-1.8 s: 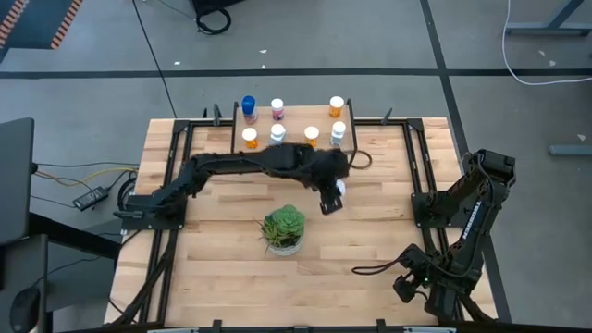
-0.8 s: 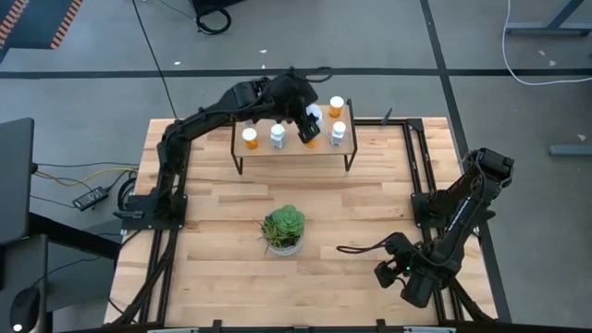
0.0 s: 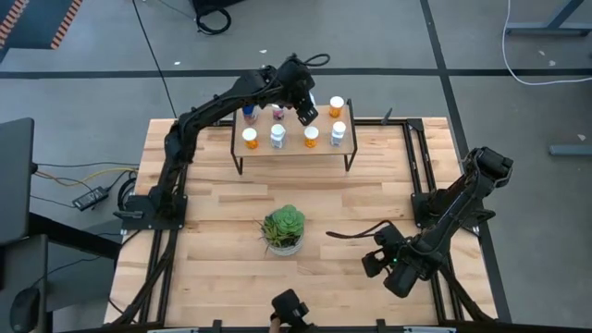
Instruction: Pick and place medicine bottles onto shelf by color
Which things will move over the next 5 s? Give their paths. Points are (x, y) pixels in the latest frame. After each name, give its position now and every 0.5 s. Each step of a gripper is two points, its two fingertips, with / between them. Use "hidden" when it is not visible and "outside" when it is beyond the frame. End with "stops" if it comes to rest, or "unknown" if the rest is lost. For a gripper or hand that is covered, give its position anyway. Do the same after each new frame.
robot's left gripper: (303, 95)/(311, 105) (304, 97)/(312, 107) (305, 97)/(312, 107) (304, 98)/(312, 109) (303, 92)/(311, 104) (299, 102)/(307, 114) (284, 145)/(288, 153) (262, 157)/(262, 157) (258, 171)/(258, 171) (246, 182)/(246, 183) (227, 183)/(227, 183)
robot's right gripper: (366, 260)/(383, 252) (365, 261)/(382, 254) (365, 262)/(382, 254) (364, 262)/(382, 254) (364, 262)/(381, 254) (357, 261)/(372, 249) (335, 249)/(344, 237) (337, 228)/(341, 221) (345, 203)/(345, 203) (345, 192)/(345, 192) (363, 175)/(363, 175)

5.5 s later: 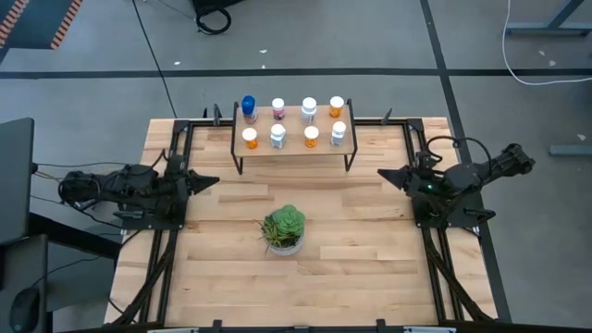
robot's left gripper: (221, 179)/(221, 179) (220, 180)/(220, 180) (220, 179)/(220, 179) (219, 170)/(219, 170) (225, 175)/(225, 175) (231, 181)/(231, 181) (232, 180)/(232, 180) (234, 183)/(234, 183) (235, 186)/(235, 186) (234, 186)/(234, 187) (235, 190)/(235, 191)
robot's right gripper: (377, 171)/(377, 171) (383, 174)/(383, 174) (381, 178)/(381, 178) (383, 174)/(383, 174) (381, 180)/(381, 180) (375, 185)/(375, 185) (371, 185)/(371, 185) (367, 193)/(367, 193) (364, 197)/(363, 197) (365, 196)/(364, 195) (384, 178)/(384, 178)

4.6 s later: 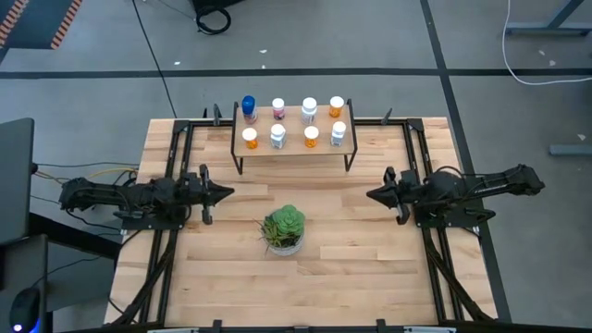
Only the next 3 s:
robot's right gripper: (366, 194)/(366, 194) (393, 172)/(393, 172) (417, 161)/(416, 161) stops

